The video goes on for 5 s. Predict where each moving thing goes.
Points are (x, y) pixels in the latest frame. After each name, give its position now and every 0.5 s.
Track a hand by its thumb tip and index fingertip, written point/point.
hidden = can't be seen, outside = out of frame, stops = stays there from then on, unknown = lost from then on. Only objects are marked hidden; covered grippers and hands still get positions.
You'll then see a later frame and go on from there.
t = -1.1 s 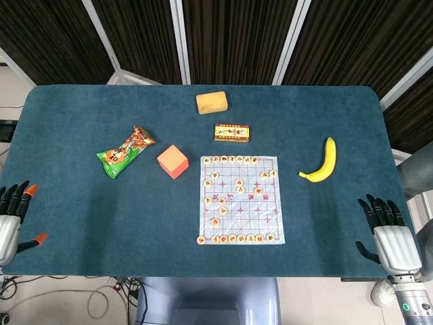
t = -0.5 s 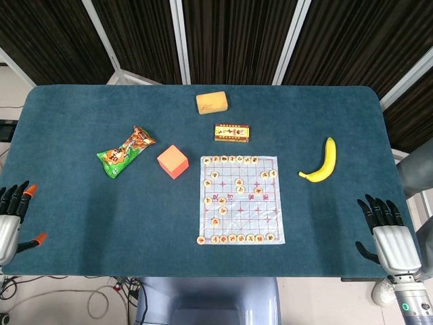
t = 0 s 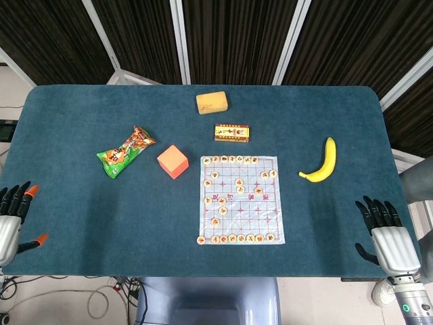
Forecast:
right robot hand: (356, 244)/(356, 201) (340, 248)/(337, 205) (293, 253)/(287, 228) (258, 253)/(254, 234) (245, 247)/(243, 230) (242, 245)/(240, 229) (241, 245)/(241, 232) (240, 245)/(241, 233) (239, 246)/(240, 234) (238, 245)/(240, 234) (240, 242)/(241, 230)

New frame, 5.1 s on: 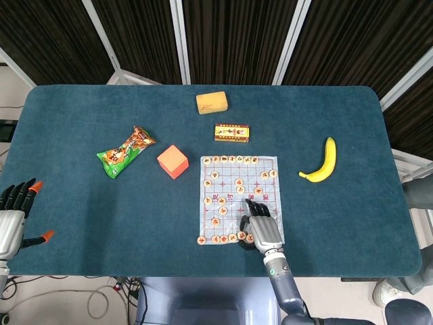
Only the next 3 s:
right robot hand: (240, 241)/(242, 230) (241, 237)/(242, 226) (240, 236)/(242, 225) (240, 234)/(242, 223) (241, 233)/(241, 220) (240, 231)/(240, 206) (241, 227)/(242, 188)

